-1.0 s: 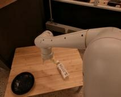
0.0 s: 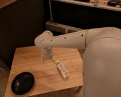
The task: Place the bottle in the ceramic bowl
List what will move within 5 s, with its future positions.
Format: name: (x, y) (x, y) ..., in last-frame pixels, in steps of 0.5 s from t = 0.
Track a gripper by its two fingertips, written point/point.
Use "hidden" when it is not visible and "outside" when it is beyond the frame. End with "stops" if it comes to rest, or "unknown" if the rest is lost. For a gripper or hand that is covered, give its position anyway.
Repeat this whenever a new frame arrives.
white plastic bottle: (63, 70) (63, 70) (63, 70) (63, 70) (63, 70) (63, 70) (63, 70) (62, 71) (62, 72) (55, 69) (48, 66)
robot's right gripper: (43, 63)/(55, 62) (43, 63)/(55, 62) (44, 63)/(55, 62) (54, 59)/(65, 58) (57, 58)/(68, 57) (57, 59)/(67, 57) (56, 61)/(66, 59) (54, 66)/(64, 63) (54, 69)/(63, 65) (56, 69)/(60, 68) (53, 65)/(54, 65)

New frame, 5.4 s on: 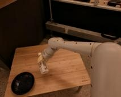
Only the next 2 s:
white plastic bottle: (43, 64) (35, 67) (26, 71) (24, 76) (22, 81)
robot's right gripper: (42, 62)/(42, 62) (29, 66)/(30, 65) (21, 70)/(26, 67) (16, 74)/(26, 66) (14, 75)/(24, 67)

